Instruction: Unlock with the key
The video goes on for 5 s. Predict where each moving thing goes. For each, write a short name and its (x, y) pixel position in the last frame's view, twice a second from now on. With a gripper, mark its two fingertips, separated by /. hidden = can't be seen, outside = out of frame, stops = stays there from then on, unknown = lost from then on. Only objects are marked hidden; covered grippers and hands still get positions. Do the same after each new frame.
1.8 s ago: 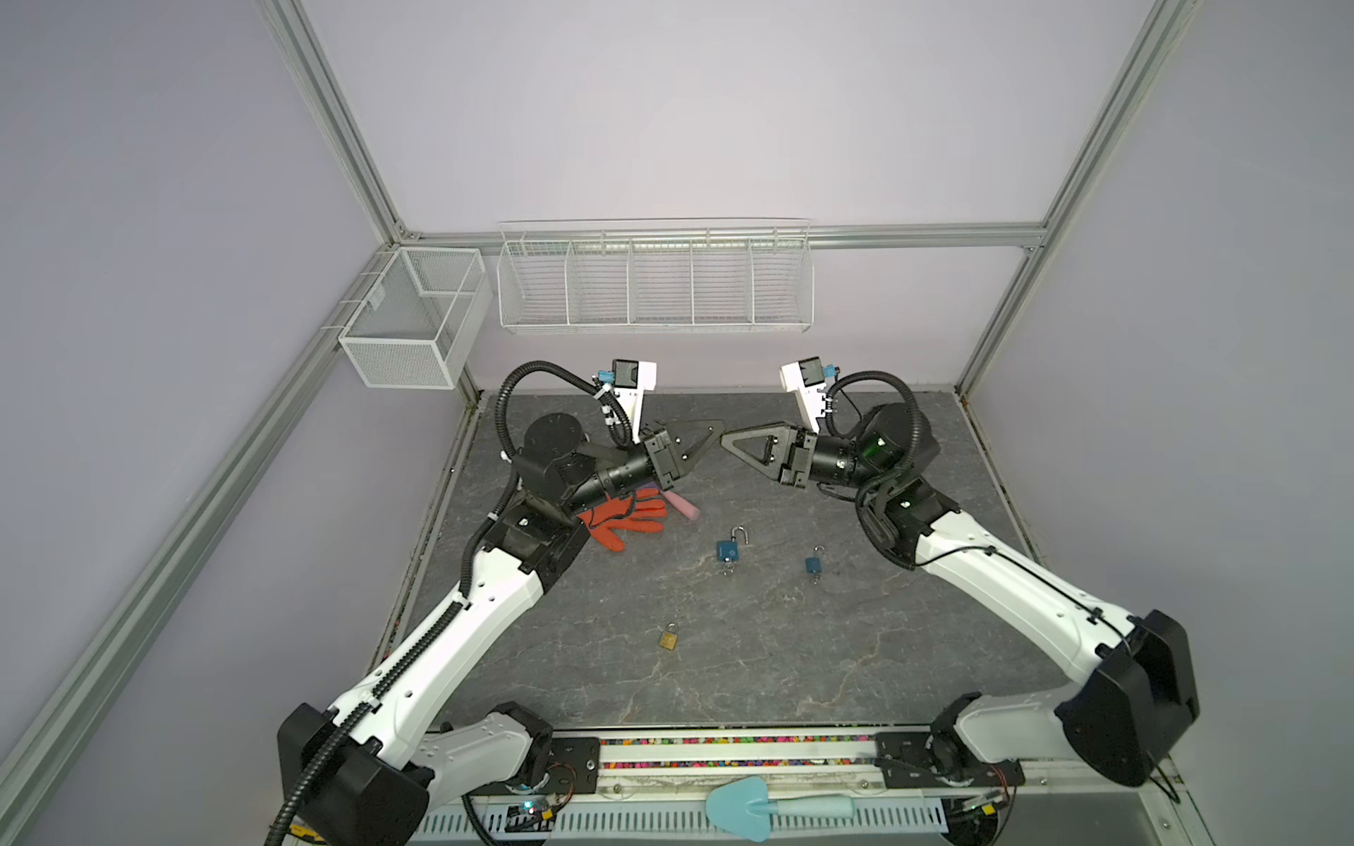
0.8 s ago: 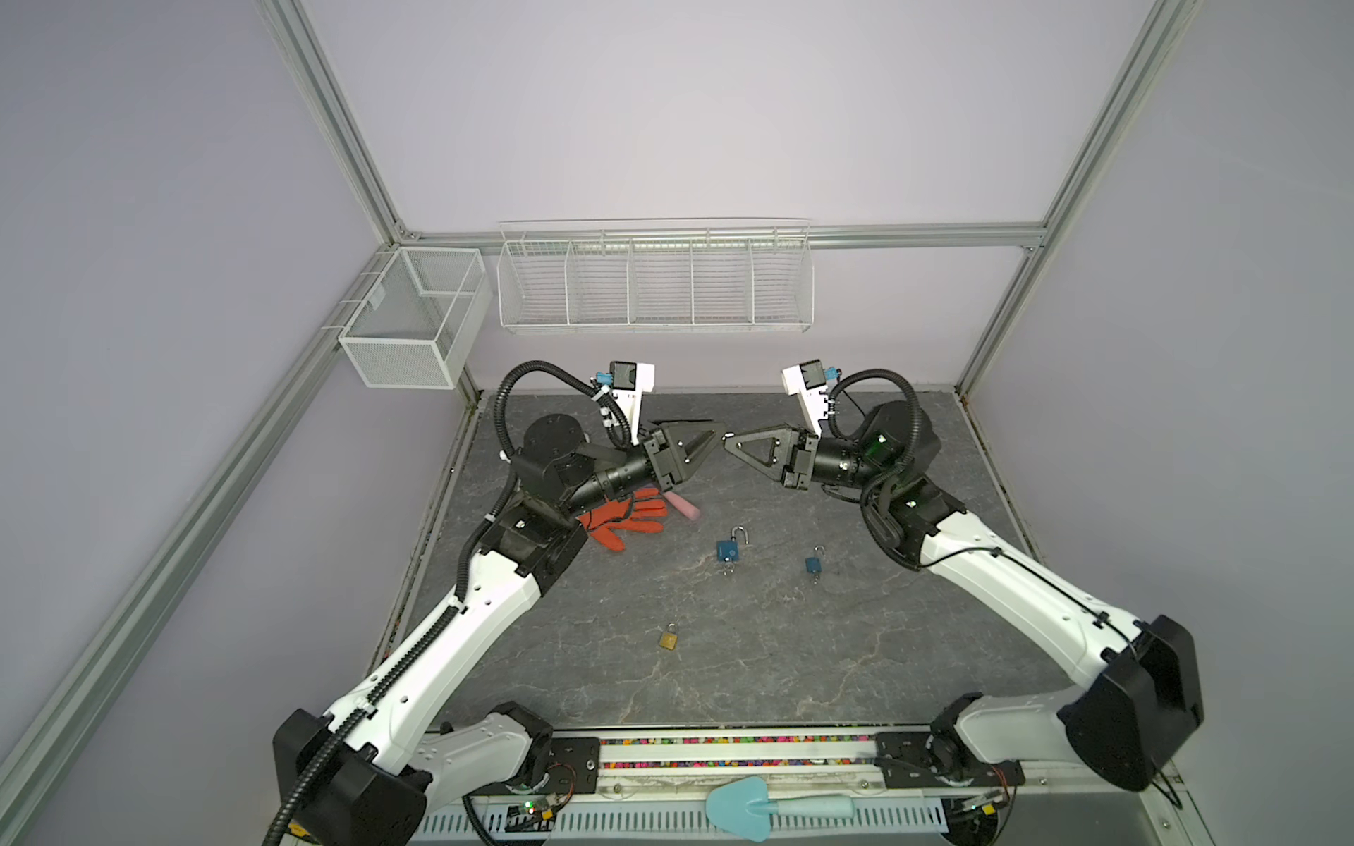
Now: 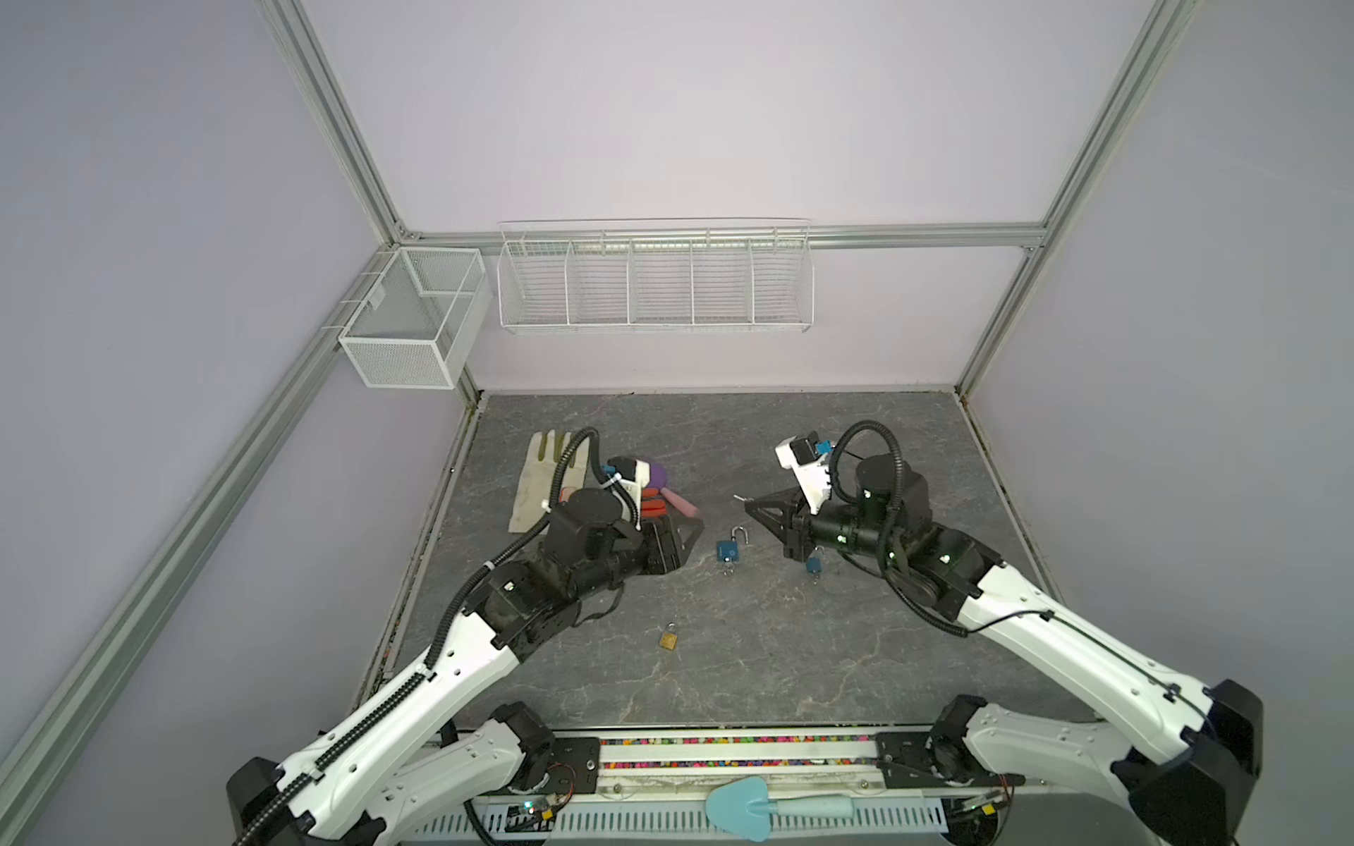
small brass padlock: (669, 637) hidden hidden hidden hidden hidden hidden hidden (683, 517) stops
small silver key: (741, 499) (750, 547) (753, 567) (753, 567) (753, 567) (752, 569) (750, 572) (733, 561) (707, 539) (695, 526) (694, 523)
robot's left gripper: (674, 528)/(700, 525) (661, 613)/(697, 613) (659, 638)/(691, 644) (666, 638)/(689, 642) (666, 640)/(686, 643) (669, 639)/(683, 640) (673, 583)/(685, 579) (678, 528)/(684, 519) (680, 524)/(684, 514) stops
robot's right gripper: (745, 507)/(747, 506) (754, 559)/(755, 559) (756, 570)/(757, 569) (756, 570)/(757, 569) (756, 570)/(757, 569) (756, 571)/(758, 570) (765, 570)/(766, 569) (732, 567)/(734, 567) (708, 539)/(710, 538) (700, 533)/(702, 532) (697, 530)/(699, 529)

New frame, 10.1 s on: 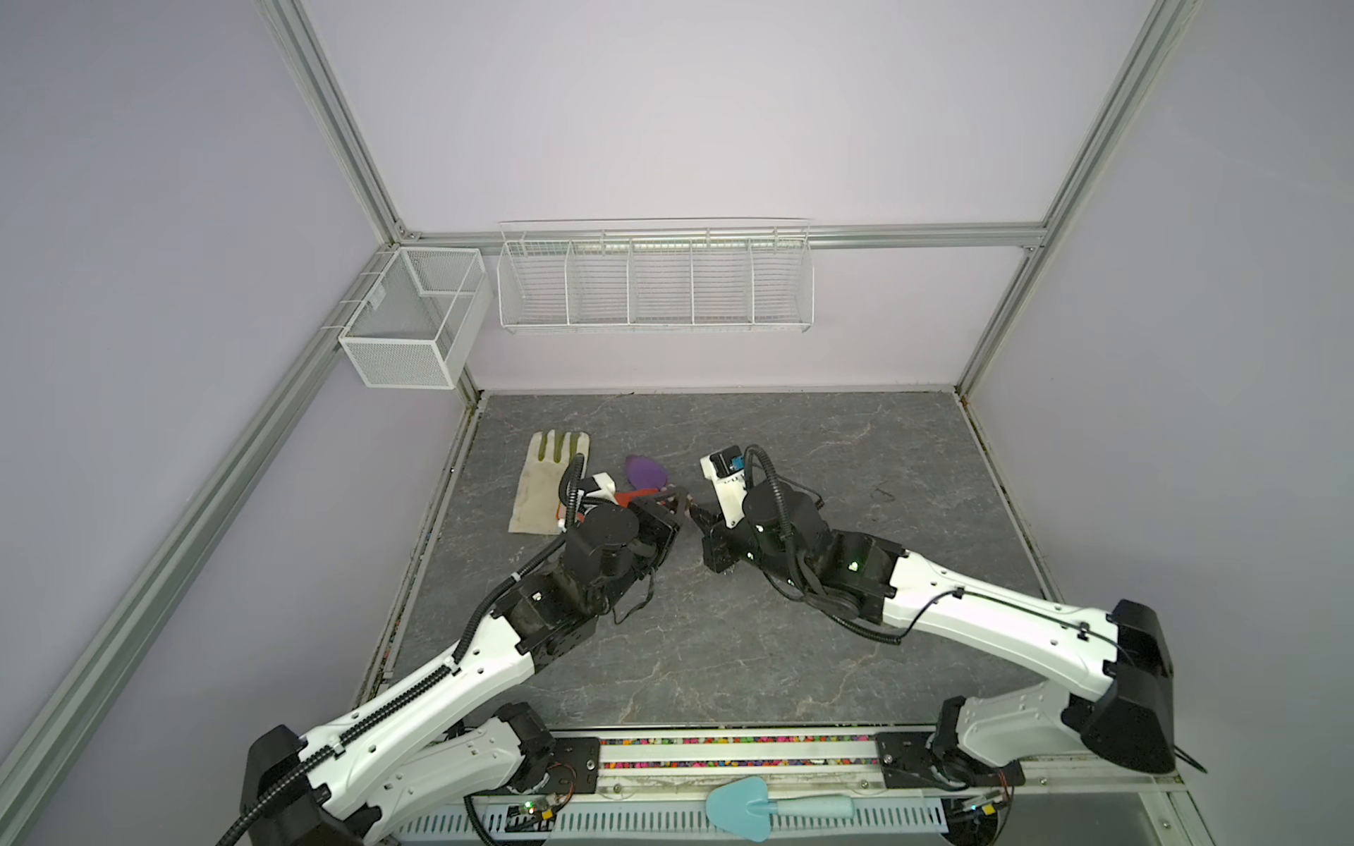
small brass padlock: (681, 497) (683, 493) (683, 491) (679, 484) (663, 513) (675, 537) (681, 531) (686, 536) (690, 542) stops
robot's left gripper: (682, 503)/(685, 494) (683, 495)/(687, 486) (684, 493)/(688, 486) (679, 485)/(684, 478) (648, 498)/(659, 495) (672, 540)/(684, 543) (675, 535)/(687, 540) (678, 533)/(690, 539) (680, 539)/(692, 546) stops
robot's right gripper: (689, 512)/(691, 511) (690, 506)/(692, 505) (692, 506)/(694, 506) (695, 505)/(711, 499) (713, 521)/(753, 503) (704, 517)/(750, 500) (678, 525)/(726, 512) (678, 521)/(728, 507) (682, 518)/(733, 501) stops

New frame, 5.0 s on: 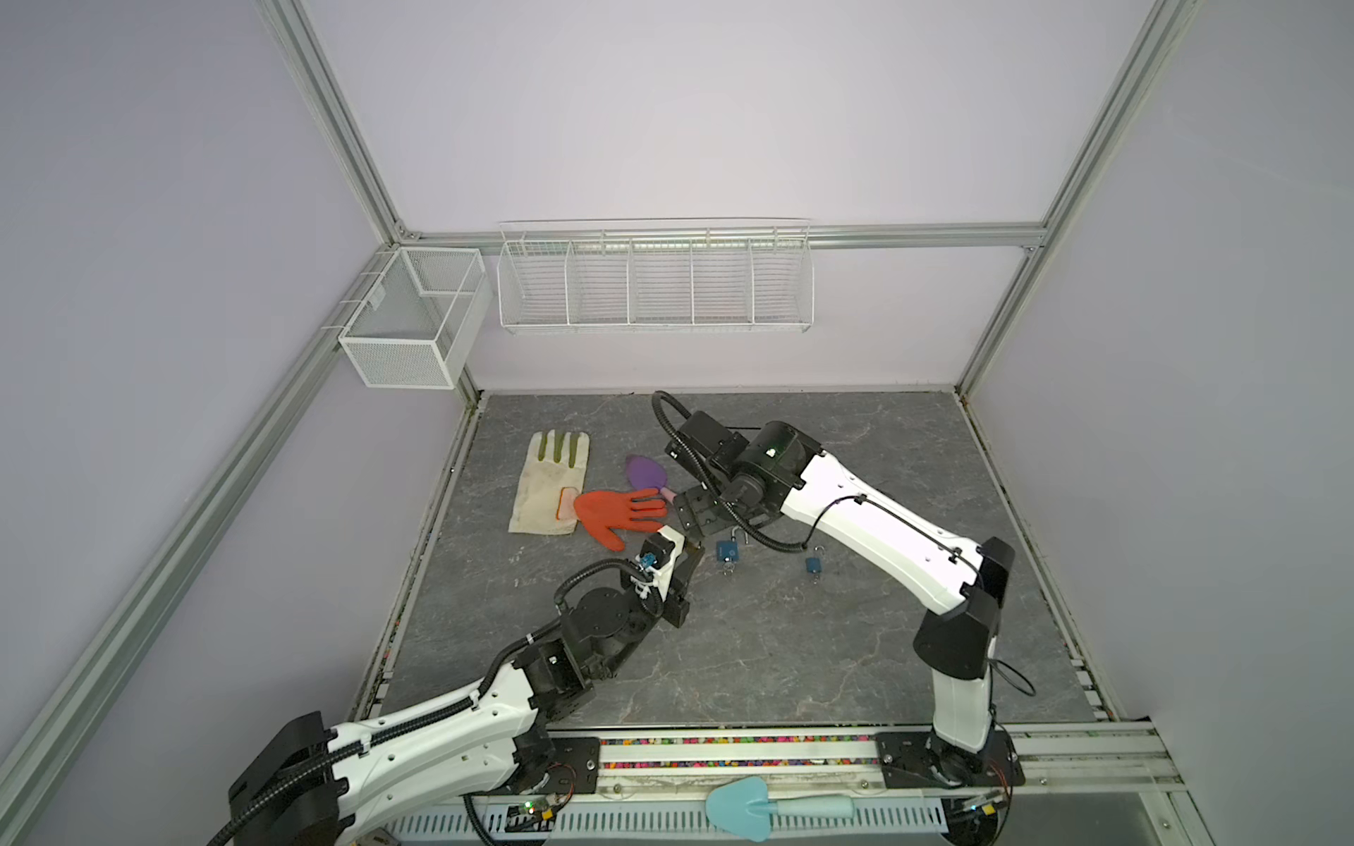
small brass padlock: (696, 544) (698, 546) (700, 546) (700, 546) (700, 546) (695, 545) (681, 586) hidden hidden (660, 626) (660, 626)
robot's left gripper: (689, 541)/(700, 549) (689, 541)/(701, 548) (689, 540)/(700, 548) (690, 542)/(701, 549) (688, 541)/(699, 548) (683, 546)/(695, 551) (665, 610)/(677, 611) (653, 620)/(664, 618) (652, 624)/(664, 623) (624, 566)/(673, 557) (472, 548)/(526, 517)
robot's right gripper: (691, 520)/(742, 498) (698, 516)/(750, 493) (710, 525)/(762, 501) (708, 533)/(758, 505) (708, 535)/(758, 506) (722, 529)/(774, 503) (756, 557)/(807, 550) (756, 548)/(806, 546) (764, 549)/(813, 548) (825, 504)/(876, 510) (931, 534)/(980, 554)

